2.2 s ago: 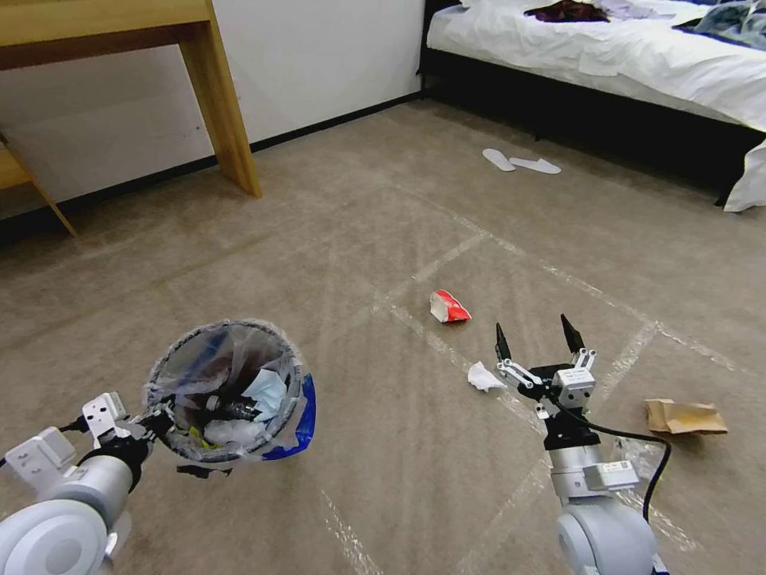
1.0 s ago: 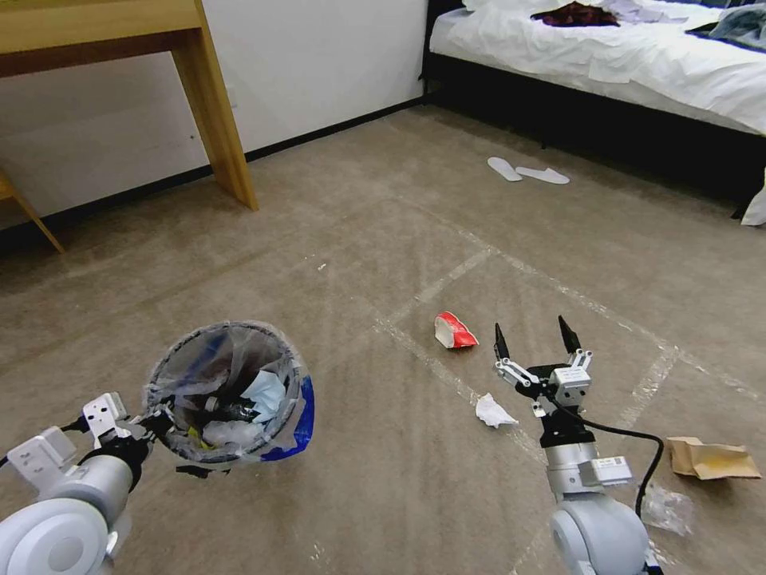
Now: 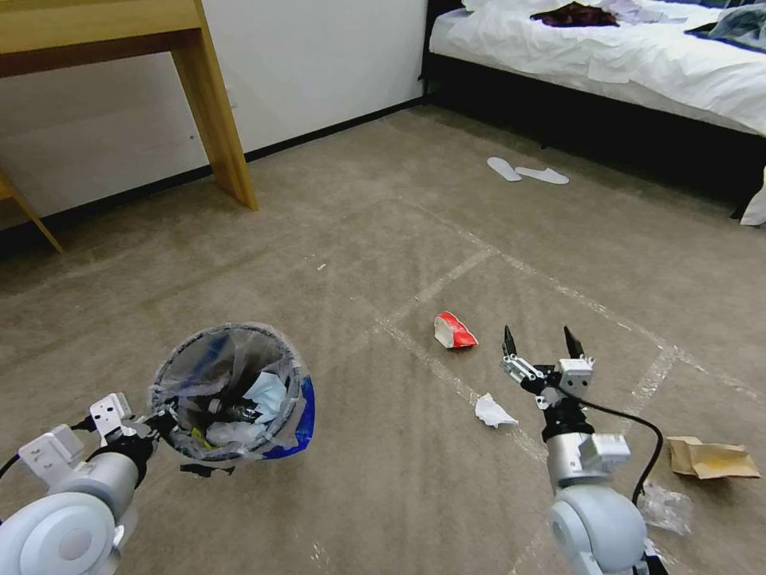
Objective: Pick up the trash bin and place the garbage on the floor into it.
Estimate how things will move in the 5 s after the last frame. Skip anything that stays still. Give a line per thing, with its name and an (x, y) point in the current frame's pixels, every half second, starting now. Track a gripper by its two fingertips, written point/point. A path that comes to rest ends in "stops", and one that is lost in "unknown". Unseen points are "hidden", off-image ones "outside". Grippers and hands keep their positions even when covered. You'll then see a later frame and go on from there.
trash bin with plastic liner: (232, 394) (227, 399) (226, 402) (223, 404) (221, 405) (221, 406) (222, 406) (226, 404) (237, 401) (243, 398) (243, 395)
crumpled white tissue: (493, 412) (493, 412) (493, 412) (493, 412) (493, 412) (493, 410) (497, 403) (483, 358) (438, 273) (392, 242) (345, 293)
robot's left gripper: (174, 399)/(175, 399) (168, 405)/(169, 405) (167, 408)/(168, 408) (163, 410)/(164, 409) (163, 411)/(164, 411) (162, 412)/(163, 412) (163, 414)/(164, 413) (166, 409)/(166, 409) (176, 404)/(177, 404) (188, 398)/(188, 398) (183, 396)/(184, 396)
robot's right gripper: (568, 327)/(507, 327) (534, 417)/(493, 392) (531, 447)/(495, 420) (511, 431)/(478, 407) (504, 428)/(474, 408) (496, 422)/(485, 415) (489, 419)/(489, 419) (504, 375)/(504, 375) (465, 254)/(465, 254) (334, 278)/(334, 278) (274, 360)/(274, 361)

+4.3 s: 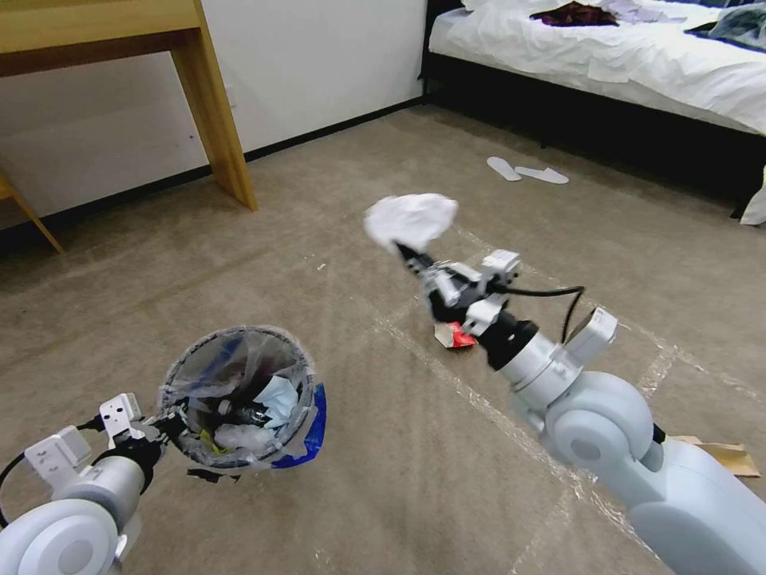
crumpled white tissue: (410, 222) (363, 273) (317, 324) (276, 367) (261, 377) (267, 381) (271, 409) (274, 418) stops
robot's right gripper: (389, 248)/(389, 248) (276, 330)/(276, 330) (281, 370)/(281, 370) (287, 384)/(287, 384) (273, 392)/(272, 393) (278, 393)/(274, 396) (291, 383)/(259, 406) (290, 358)/(239, 390) (384, 216)/(333, 226) (575, 251)/(520, 238) (693, 397)/(638, 359)

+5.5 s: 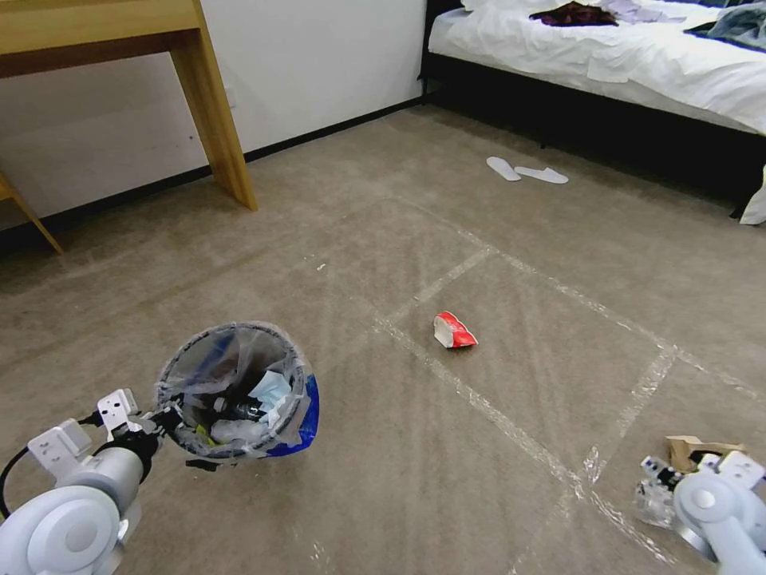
crumpled clear plastic wrap: (664, 508) (664, 508) hidden hidden hidden (621, 381) (518, 259) (359, 262) (311, 311) (281, 346) (275, 359)
robot's right gripper: (710, 508)/(654, 464) (693, 506)/(639, 472) (698, 524)/(646, 491) (677, 524)/(656, 511) (668, 515)/(667, 514) (619, 395)/(618, 395) (500, 265)/(500, 265) (359, 279)/(359, 279) (285, 332)/(285, 332) (287, 362)/(287, 362) (283, 374)/(283, 374)

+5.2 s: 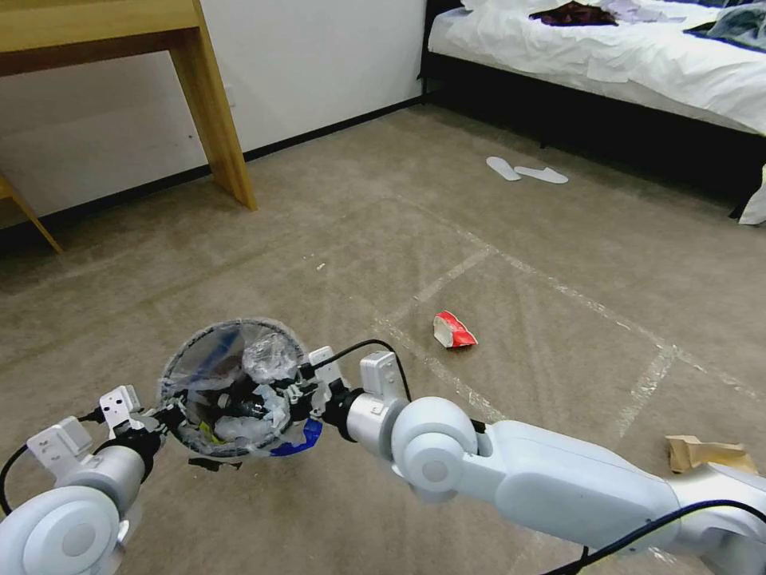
crumpled clear plastic wrap: (270, 364) (249, 370) (255, 383) (240, 424) (237, 423) stops
robot's right gripper: (277, 380)/(277, 380) (252, 385)/(252, 386) (267, 386)/(253, 392) (278, 382)/(235, 402) (260, 353)/(202, 375) (313, 243)/(262, 254) (480, 178)/(430, 186) (644, 246)/(566, 254) (623, 288)/(548, 292) (579, 310)/(511, 313) (589, 306)/(520, 310)

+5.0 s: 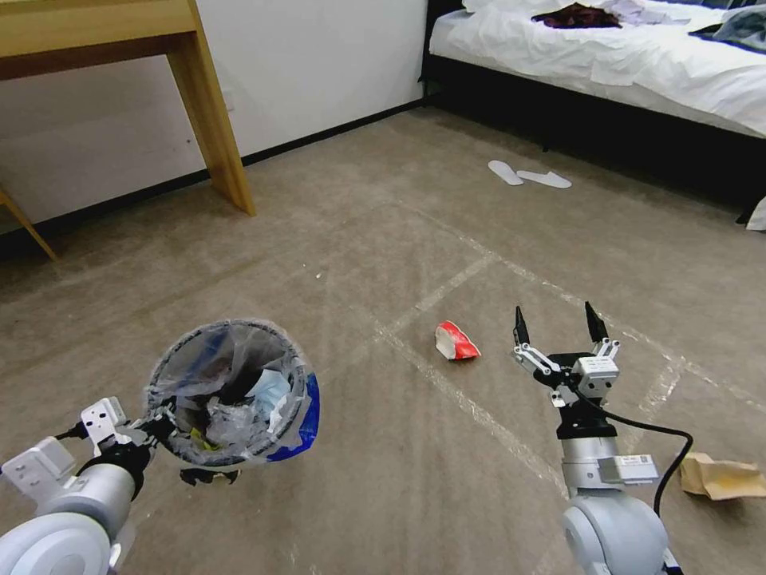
trash bin with plastic liner: (232, 393) (232, 393) (232, 394) (232, 395) (231, 397) (230, 397) (228, 398) (225, 402) stops
crumpled white tissue: (275, 419) (275, 419) (275, 420) (275, 420) (273, 421) (272, 421) (270, 422) (267, 426) stops
crumpled clear plastic wrap: (232, 423) (232, 423) (232, 424) (232, 424) (230, 427) (229, 427) (227, 428) (224, 432) stops
red and white paper carton: (455, 343) (460, 363) (464, 383) (469, 402) stops
robot's left gripper: (171, 400)/(172, 399) (171, 399)/(172, 399) (171, 400)/(172, 400) (172, 402)/(172, 402) (170, 404)/(171, 403) (170, 404)/(170, 404) (168, 405)/(168, 405) (166, 407)/(166, 407) (161, 416)/(162, 415) stops
robot's right gripper: (589, 306)/(520, 310) (587, 306)/(519, 310) (586, 307)/(518, 310) (586, 307)/(519, 310) (578, 349)/(522, 351) (551, 375)/(500, 379) (533, 384)/(487, 391) (521, 394)/(478, 403) (485, 406)/(449, 420) (472, 390)/(439, 402) (466, 397)/(451, 402)

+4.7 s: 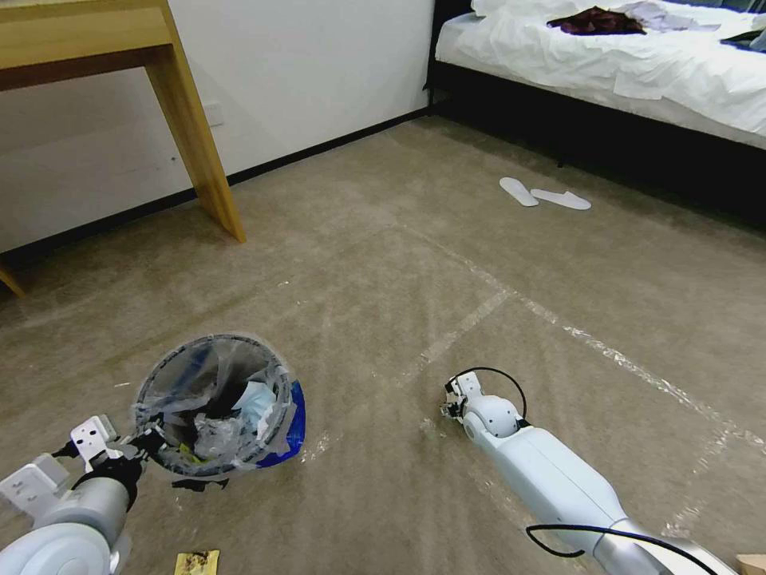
trash bin with plastic liner: (220, 406) (223, 406) (224, 404) (229, 401) (239, 397) stops
crumpled white tissue: (262, 429) (264, 429) (266, 427) (270, 424) (280, 420) (279, 419) (278, 417) hidden hidden (275, 420) (273, 420)
crumpled clear plastic wrap: (218, 436) (221, 437) (222, 435) (226, 430) (238, 425) (238, 423) (237, 422) (237, 422) (236, 425) hidden hidden
red and white paper carton: (469, 402) (463, 400) (462, 368) (437, 280) (310, 250) (272, 310) (235, 370) (247, 385) (241, 409) (232, 421) (227, 422)
robot's left gripper: (159, 416)/(159, 416) (160, 417)/(161, 417) (163, 416)/(164, 416) (167, 409)/(167, 408) (180, 402)/(180, 402) (176, 402)/(177, 401) stops
robot's right gripper: (472, 392)/(445, 402) (464, 398)/(457, 400) (466, 390)/(466, 390) (436, 277)/(436, 277) (312, 251)/(312, 251) (237, 348)/(237, 348) (237, 367)/(237, 367) (250, 382)/(250, 382) (256, 382)/(249, 386) (265, 365)/(224, 386) (285, 304)/(230, 325)

